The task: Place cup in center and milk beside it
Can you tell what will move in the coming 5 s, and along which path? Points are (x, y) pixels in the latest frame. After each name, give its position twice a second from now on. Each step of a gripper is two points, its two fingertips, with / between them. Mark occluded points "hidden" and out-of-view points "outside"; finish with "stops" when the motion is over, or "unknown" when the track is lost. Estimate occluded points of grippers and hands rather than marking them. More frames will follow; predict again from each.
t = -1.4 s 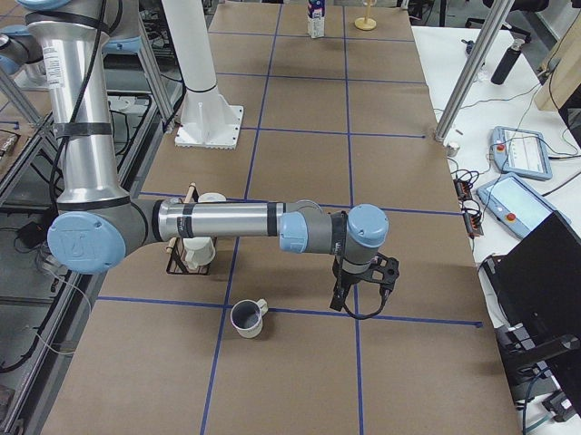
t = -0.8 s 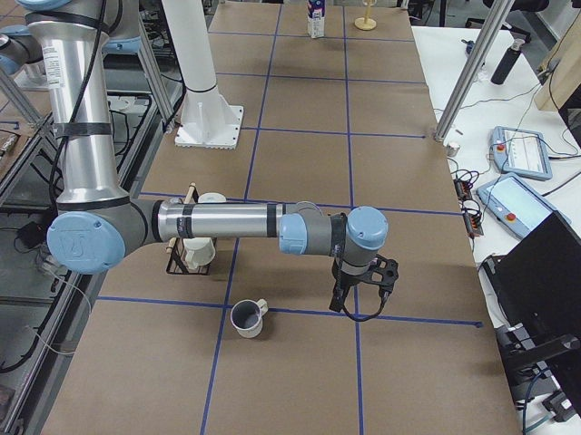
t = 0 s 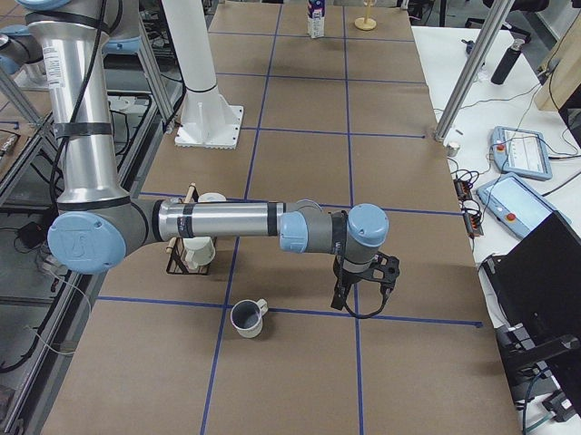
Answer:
left gripper: (337, 309)/(340, 300) (338, 308)/(341, 299) (339, 306)/(342, 297) (341, 302)/(344, 293) (334, 303)/(336, 294) (306, 315)/(307, 306) (278, 327)/(279, 318) (258, 340)/(259, 330) (254, 344)/(255, 334) (256, 344)/(257, 336) (258, 344)/(259, 337)

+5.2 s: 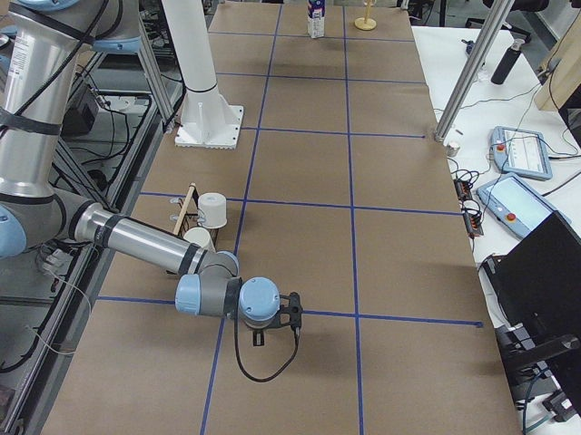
white mug with gray interior: hidden hidden hidden (366, 150) (357, 122) (347, 125) stops
left gripper: (259, 344)/(260, 337) (307, 279)/(305, 273) (354, 215)/(351, 209) (373, 157)/(370, 151) (358, 125)/(358, 119) (348, 127)/(348, 121) (349, 130)/(349, 124) (354, 131)/(354, 125) (356, 132)/(356, 126) (358, 133)/(358, 126) (359, 140)/(359, 134)

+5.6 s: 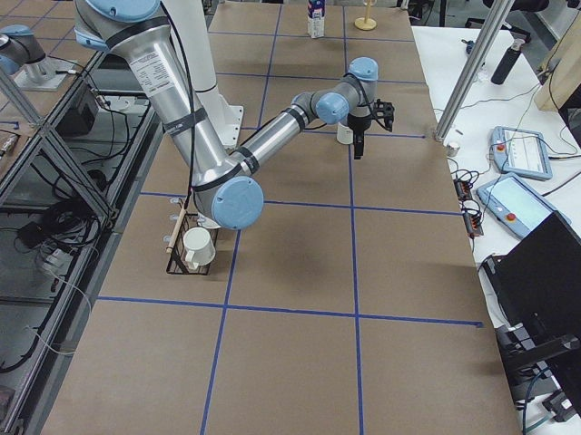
blue and white milk carton: (316, 18) (316, 18) (316, 18) (316, 18) (316, 18) (316, 18) (317, 17) (320, 16) (336, 17) (352, 18) (358, 32)
right gripper: outside outside outside outside outside (316, 5)/(316, 2) (318, 5)/(318, 1) (320, 4)/(320, 1) (336, 4)/(336, 1) (353, 5)/(353, 2) (360, 20)/(360, 16)

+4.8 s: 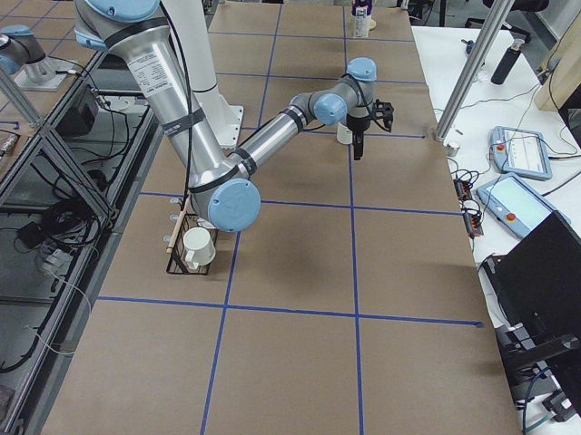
blue and white milk carton: (360, 18) (356, 49) (349, 74) (345, 88) (344, 95) (344, 101) stops
left gripper: (358, 160)/(358, 153) (357, 161)/(357, 154) (356, 161)/(356, 154) (356, 161)/(356, 154) (356, 161)/(356, 154) (356, 161)/(356, 154) (355, 170)/(355, 162) (352, 191)/(353, 183) (350, 212)/(351, 204) (341, 240)/(343, 231) (321, 282)/(322, 273)
right gripper: (361, 5)/(361, 2) (359, 36)/(359, 32) (352, 61)/(352, 56) (348, 73)/(348, 68) (349, 78)/(349, 73) (349, 82)/(349, 77) (348, 76)/(348, 71) (344, 52)/(344, 47) (340, 29)/(340, 24) (338, 13)/(338, 8) outside

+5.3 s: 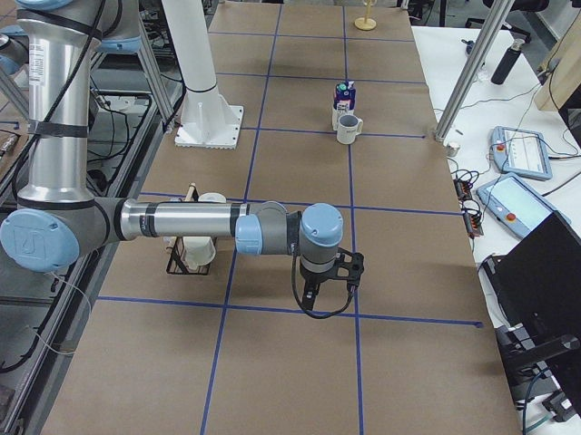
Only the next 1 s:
left gripper: (307, 310)/(309, 301) (302, 316)/(304, 307) (299, 320)/(300, 311)

